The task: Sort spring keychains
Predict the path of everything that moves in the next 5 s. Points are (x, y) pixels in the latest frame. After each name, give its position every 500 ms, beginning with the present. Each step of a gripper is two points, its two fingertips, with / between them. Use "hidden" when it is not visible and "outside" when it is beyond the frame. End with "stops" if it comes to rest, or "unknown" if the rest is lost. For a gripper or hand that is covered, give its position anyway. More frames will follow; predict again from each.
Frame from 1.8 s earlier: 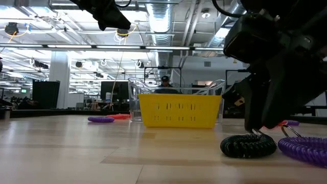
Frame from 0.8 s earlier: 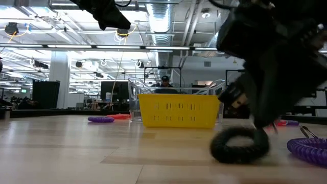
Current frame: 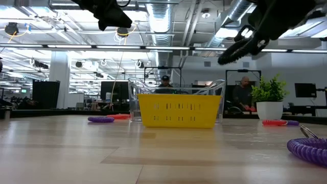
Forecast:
black spring keychain: (237, 51) (229, 53) (196, 47) (193, 39) (189, 31) (183, 27) (175, 29) (174, 28) (174, 28) (173, 32) (172, 36)
robot's left gripper: (130, 27)/(131, 24) (136, 22)/(137, 17) (164, 25)/(165, 18) (176, 40)/(178, 32) (177, 36)/(179, 28) (178, 32)/(179, 24) (178, 30)/(178, 21) (178, 26)/(178, 24) (178, 26)/(178, 24) (177, 28)/(178, 25) (177, 32)/(177, 29)
robot's right gripper: (258, 37)/(258, 37) (244, 43)/(244, 43) (208, 41)/(208, 41) (203, 32)/(203, 32) (199, 25)/(199, 25) (198, 26)/(198, 26) (187, 29)/(187, 29) (187, 28)/(187, 29) (187, 28)/(187, 28) (187, 28)/(187, 30) (188, 28)/(187, 31)

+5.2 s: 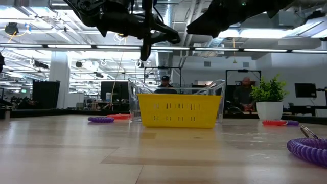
black spring keychain: (171, 37) (167, 46) (161, 55) hidden hidden hidden hidden hidden hidden hidden hidden
robot's left gripper: (176, 36)/(177, 34) (172, 45)/(173, 43) (160, 60)/(162, 59) (160, 61)/(162, 60) (158, 64)/(159, 63) (163, 54)/(164, 52) (159, 5)/(159, 2) (156, 10)/(156, 7) (156, 7)/(155, 4) (156, 8)/(155, 5) (152, 11)/(151, 8)
robot's right gripper: (188, 28)/(187, 32) (197, 37)/(196, 41) (204, 40)/(202, 45) (205, 41)/(202, 47) (201, 39)/(199, 44) (202, 37)/(199, 42) (201, 36)/(199, 42) (198, 33)/(196, 39) (231, 53)/(227, 59) (289, 55)/(276, 60) (284, 64)/(269, 70)

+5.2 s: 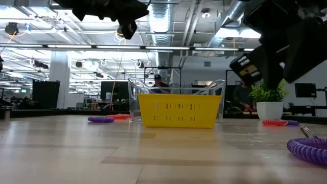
purple spring keychain: (312, 150) (312, 150) (312, 150) (312, 150) (312, 150) (312, 150) (312, 150) (312, 150) (312, 150) (311, 150) (307, 145)
robot's left gripper: (148, 12)/(147, 9) (138, 18)/(136, 15) (139, 25)/(138, 22) (143, 26)/(142, 22) (144, 24)/(144, 21) (144, 22)/(143, 19) stops
robot's right gripper: (285, 81)/(269, 87) (316, 104)/(294, 112) outside/(326, 135) (311, 134)/(290, 134) (298, 130)/(279, 130) (299, 123)/(279, 125) (313, 120)/(289, 122) (318, 116)/(293, 119) (319, 117)/(293, 119) (321, 144)/(294, 144) (326, 145)/(321, 145)

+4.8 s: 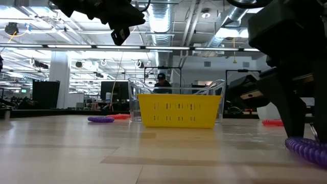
purple spring keychain: (310, 150) (301, 134) (292, 117) (251, 81) (192, 62) (186, 106) (188, 121) stops
robot's left gripper: (143, 21)/(143, 17) (143, 21)/(142, 17) (143, 21)/(142, 17) (143, 16)/(142, 12) (146, 14)/(145, 11) stops
robot's right gripper: (321, 144)/(299, 144) outside outside (246, 55)/(246, 55) (201, 59)/(201, 59) (193, 81)/(192, 81) (204, 71)/(203, 73) (259, 59)/(259, 59) (293, 95)/(293, 95) (284, 101)/(284, 101) (284, 114)/(285, 114)

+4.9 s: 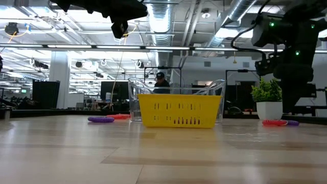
robot's left gripper: (146, 13)/(146, 10) (146, 13)/(146, 10) (146, 13)/(146, 10) (146, 13)/(146, 10) (146, 12)/(145, 9) (146, 11)/(145, 8) outside stops
robot's right gripper: (284, 113)/(285, 113) (295, 122)/(295, 121) (291, 122)/(292, 122) (302, 128)/(302, 128) (299, 121)/(299, 121) (282, 116)/(283, 116) (276, 115)/(276, 115) (281, 118)/(281, 118) (278, 118)/(283, 118) (285, 129)/(291, 128) (291, 127)/(292, 127)

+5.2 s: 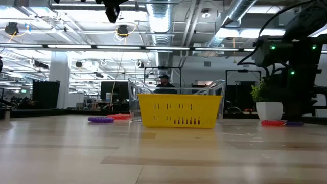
purple spring keychain: (293, 123) (279, 105) (226, 69) (205, 86) (183, 103) (162, 121) stops
clear plastic bin: (177, 102) (177, 102) (177, 102) (172, 102) (168, 102) (163, 102) stops
robot's left gripper: outside outside outside (134, 15)/(133, 11) (134, 15)/(133, 11) (134, 14)/(133, 10) (120, 51)/(120, 47) (100, 73)/(100, 70) (97, 101)/(96, 99) (93, 112)/(92, 111) (97, 110)/(95, 110)
robot's right gripper: (294, 126)/(295, 126) (278, 102)/(278, 102) (226, 68)/(226, 68) (191, 75)/(191, 75) (173, 78)/(175, 81) (174, 72)/(176, 75) (188, 23)/(190, 26) (208, 15)/(209, 18) (211, 13)/(212, 16) (213, 10)/(214, 14) (216, 9)/(216, 13)

